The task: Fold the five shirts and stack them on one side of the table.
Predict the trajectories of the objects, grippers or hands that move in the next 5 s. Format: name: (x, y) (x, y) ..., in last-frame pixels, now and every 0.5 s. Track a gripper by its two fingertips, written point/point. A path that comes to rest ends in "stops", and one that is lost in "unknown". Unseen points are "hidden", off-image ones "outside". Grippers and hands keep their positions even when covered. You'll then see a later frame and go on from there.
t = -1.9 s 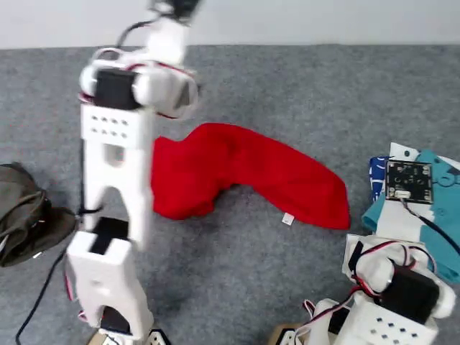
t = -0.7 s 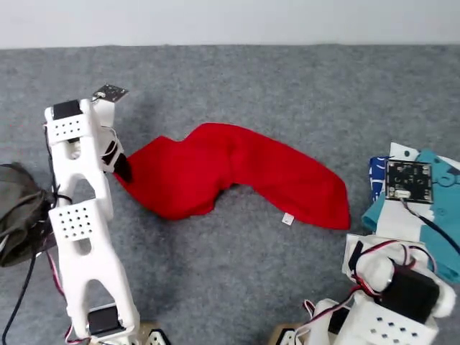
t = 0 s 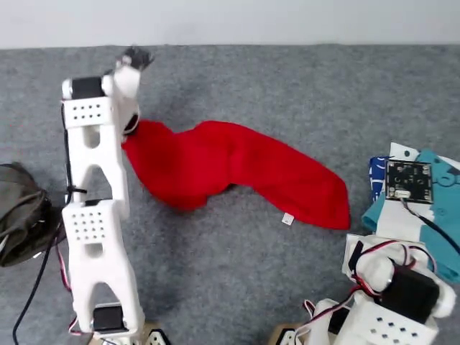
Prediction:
red shirt: (233, 167) (225, 155) (211, 164) (196, 208) (197, 230) (188, 234) (188, 234) (189, 235) (194, 231) (199, 220) (199, 165)
left gripper: (129, 136)/(124, 132) (141, 89)/(135, 84) (130, 76)/(124, 70) (99, 143)/(93, 138) (105, 221)/(99, 217) (94, 256)/(88, 254) (91, 261)/(84, 259) (88, 266)/(81, 264) (88, 264)/(81, 263) (87, 260)/(81, 259) (67, 209)/(61, 208)
right gripper: (388, 237)/(395, 238) (388, 237)/(395, 238) (388, 235)/(395, 236) (360, 221)/(370, 221) (281, 195)/(297, 191) (223, 181)/(241, 173) (190, 175)/(208, 165) (164, 168)/(180, 158) (172, 162)/(183, 155) (186, 146)/(191, 142) (229, 75)/(237, 71)

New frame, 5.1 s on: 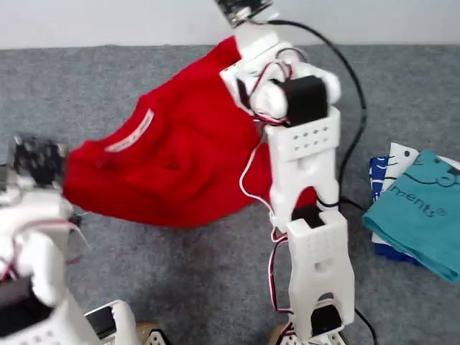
red shirt: (198, 151) (194, 183) (191, 192) (190, 194) (190, 194) (190, 194) (190, 194) (190, 194) (190, 193) (193, 174) (189, 147)
left gripper: (60, 193)/(54, 191) (52, 183)/(45, 181) (58, 200)/(52, 198) (61, 205)/(55, 204) (62, 206)/(55, 204) (62, 206)/(55, 204) (62, 206)/(55, 204) (62, 206)/(55, 204) (62, 206)/(55, 204) (43, 180)/(37, 178) (28, 110)/(20, 111)
right gripper: (241, 58)/(249, 54) (238, 97)/(260, 88) (188, 149)/(207, 137) (177, 193)/(196, 180) (186, 194)/(205, 182) (197, 184)/(216, 175) (208, 174)/(228, 167) (194, 170)/(213, 163) (201, 177)/(208, 174) (243, 121)/(250, 119) (300, 72)/(309, 71)

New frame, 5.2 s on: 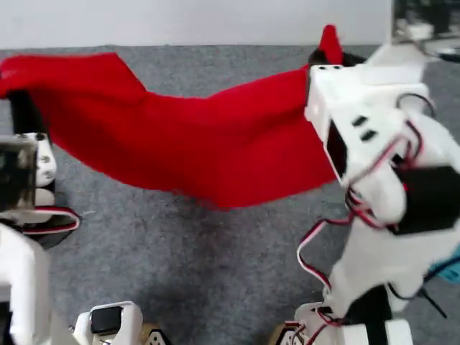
red shirt: (187, 137) (190, 152) (194, 168) (198, 183) (206, 179) (214, 175) (217, 172) (218, 192) (220, 211) (221, 216) (223, 222)
left gripper: (22, 83)/(14, 84) (16, 87)/(9, 90) (11, 92)/(5, 95) (6, 97)/(0, 101) (57, 78)/(52, 77) (109, 59)/(103, 54) (121, 70)/(115, 65) (127, 130)/(121, 125) (126, 190)/(119, 184) (131, 217)/(121, 209) (136, 243)/(124, 233)
right gripper: (323, 53)/(333, 52) (345, 69)/(355, 68) (366, 85)/(377, 84) (387, 101)/(399, 99) (354, 89)/(363, 88) (321, 78)/(328, 78) (313, 75)/(321, 74) (314, 120)/(322, 119) (320, 169)/(329, 168) (324, 189)/(335, 188) (327, 209)/(341, 208)

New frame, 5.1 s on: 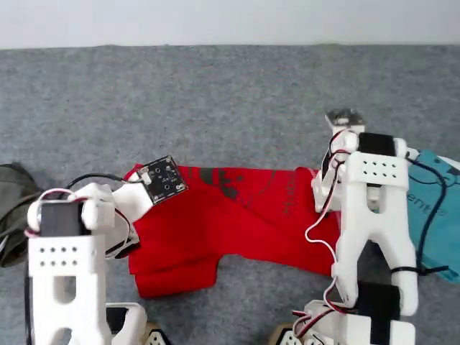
left gripper: (137, 249)/(124, 238) (134, 198)/(116, 184) (152, 200)/(137, 187) (154, 203)/(143, 194) (152, 204)/(145, 198) (154, 204)/(147, 198) (153, 204)/(147, 198) (149, 206)/(143, 201) (142, 212)/(135, 207) (134, 218)/(127, 213) (131, 220)/(124, 216)
right gripper: (328, 213)/(342, 212) (313, 176)/(333, 175) (309, 170)/(324, 169) (327, 162)/(337, 162) (311, 167)/(318, 167) (318, 166)/(326, 166) (330, 158)/(338, 159) (307, 154)/(314, 154) (306, 150)/(313, 150) (305, 146)/(312, 146) (298, 155)/(305, 155)

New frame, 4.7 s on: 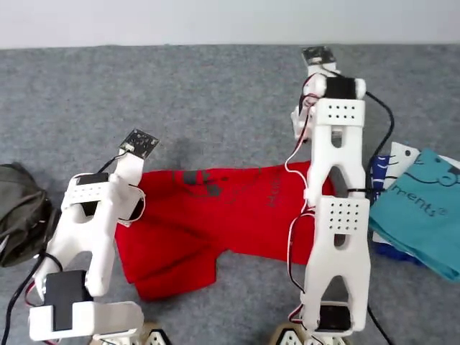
left gripper: (131, 220)/(124, 216) (131, 220)/(124, 216) (131, 220)/(124, 216) (131, 220)/(124, 216) (125, 210)/(119, 206) (112, 207)/(106, 204) (100, 223)/(94, 220) (100, 231)/(93, 228) (103, 233)/(96, 230) stops
right gripper: (305, 144)/(312, 144) (294, 162)/(301, 162) (329, 171)/(336, 172) (323, 156)/(331, 157) (302, 155)/(309, 155) (311, 174)/(321, 174) (312, 228)/(329, 228) (311, 252)/(331, 252) (305, 252)/(324, 253) (302, 210)/(315, 210) (299, 168)/(306, 166)

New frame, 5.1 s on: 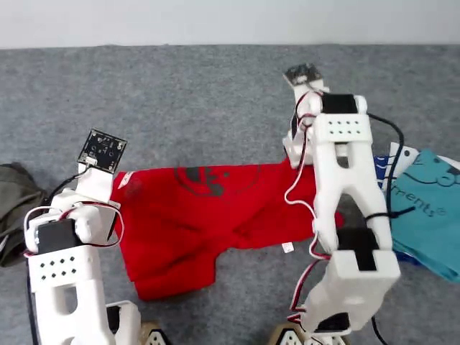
red shirt: (218, 216) (222, 206) (223, 203) (224, 206) stops
left gripper: (104, 233)/(98, 230) (102, 231)/(95, 228) (96, 226)/(88, 223) (121, 248)/(109, 239) (143, 260)/(127, 246) (159, 257)/(141, 241) (174, 254)/(155, 237) (179, 255)/(160, 238) (181, 257)/(163, 241) (183, 259)/(166, 243) (188, 259)/(169, 241)
right gripper: (298, 160)/(305, 157) (280, 112)/(286, 109) (278, 102)/(285, 99) (301, 115)/(308, 112) (315, 124)/(321, 121) (314, 129)/(320, 126) (314, 134)/(320, 131) (313, 135)/(320, 132) (313, 135)/(320, 132) (314, 136)/(320, 133) (316, 140)/(324, 137)

